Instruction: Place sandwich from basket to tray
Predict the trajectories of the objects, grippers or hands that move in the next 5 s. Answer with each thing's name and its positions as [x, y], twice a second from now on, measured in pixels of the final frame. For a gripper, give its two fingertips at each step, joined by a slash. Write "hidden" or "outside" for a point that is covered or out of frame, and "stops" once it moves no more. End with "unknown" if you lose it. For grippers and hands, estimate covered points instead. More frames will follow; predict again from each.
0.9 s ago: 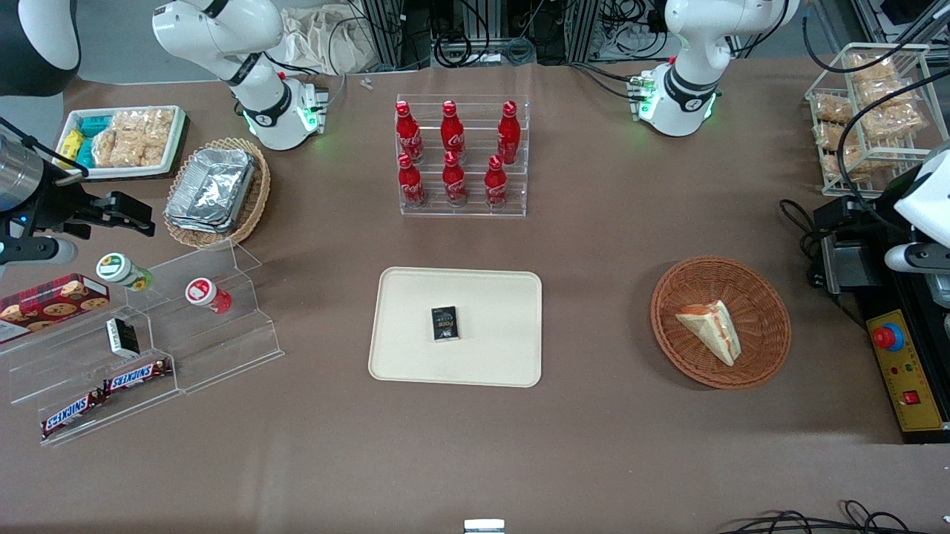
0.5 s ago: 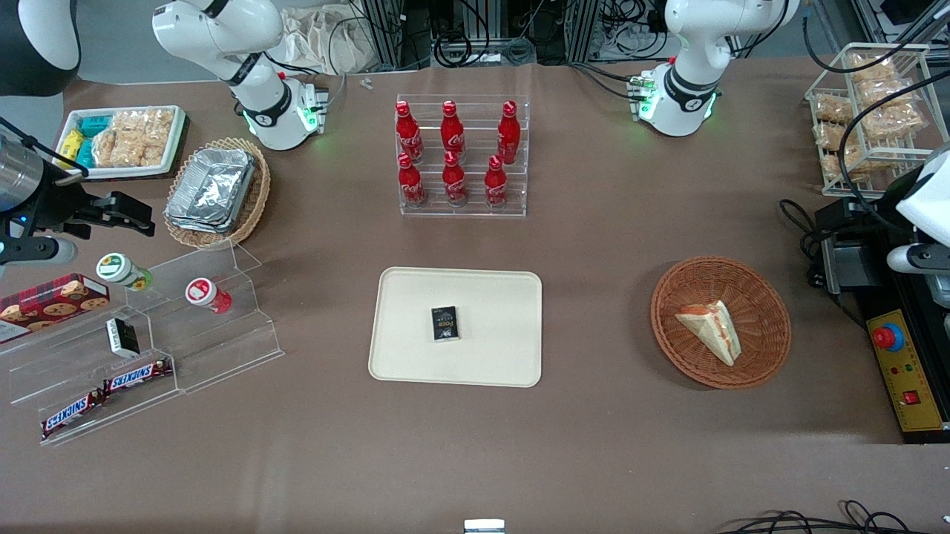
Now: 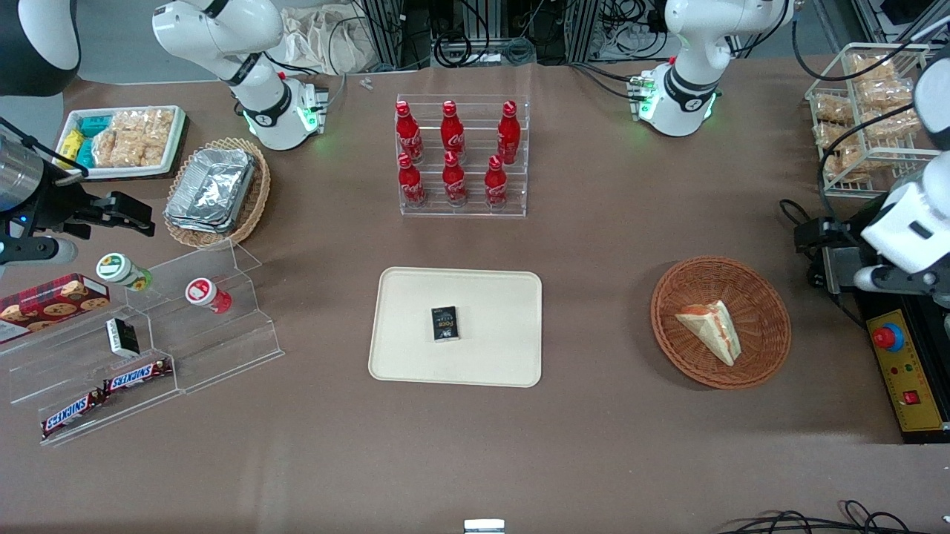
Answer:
wrapped triangular sandwich: [711, 328] [711, 328] [711, 328] [711, 328] [711, 328] [712, 325] [714, 319] [727, 305] [723, 284] [642, 287] [558, 325]
gripper: [798, 253]/[858, 256] [766, 286]/[820, 288] [733, 300]/[780, 295] [712, 332]/[753, 323] [702, 341]/[737, 326] [698, 338]/[727, 322] [708, 334]/[717, 327] [734, 301]/[743, 295] [728, 277]/[736, 273] [621, 258]/[631, 258] [543, 312]/[551, 313]

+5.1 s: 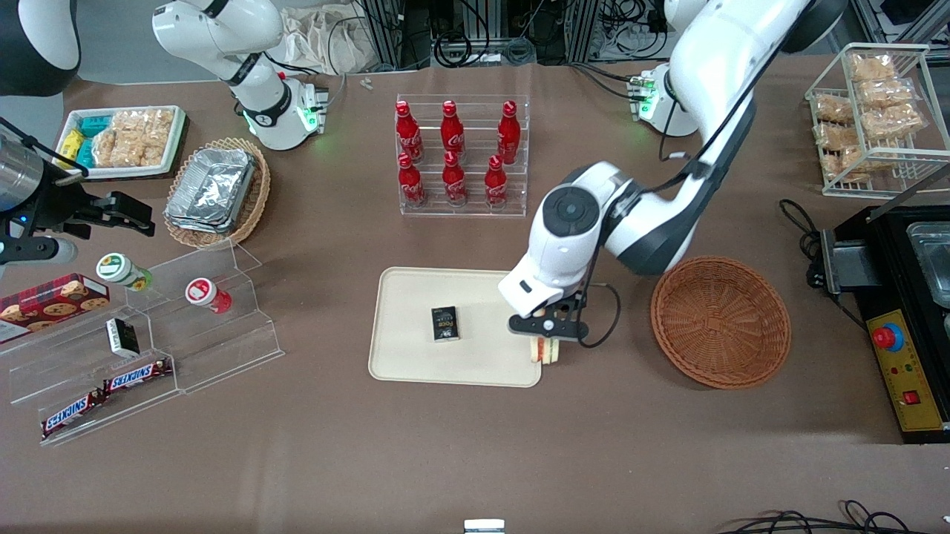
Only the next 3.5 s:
wrapped triangular sandwich: [545, 331] [521, 329] stops
gripper: [537, 318]/[545, 319] [515, 321]/[522, 322] [505, 320]/[528, 321] [524, 303]/[569, 304] [610, 268]/[663, 268] [708, 227]/[769, 219] [746, 232]/[807, 220] [800, 221]/[864, 214]

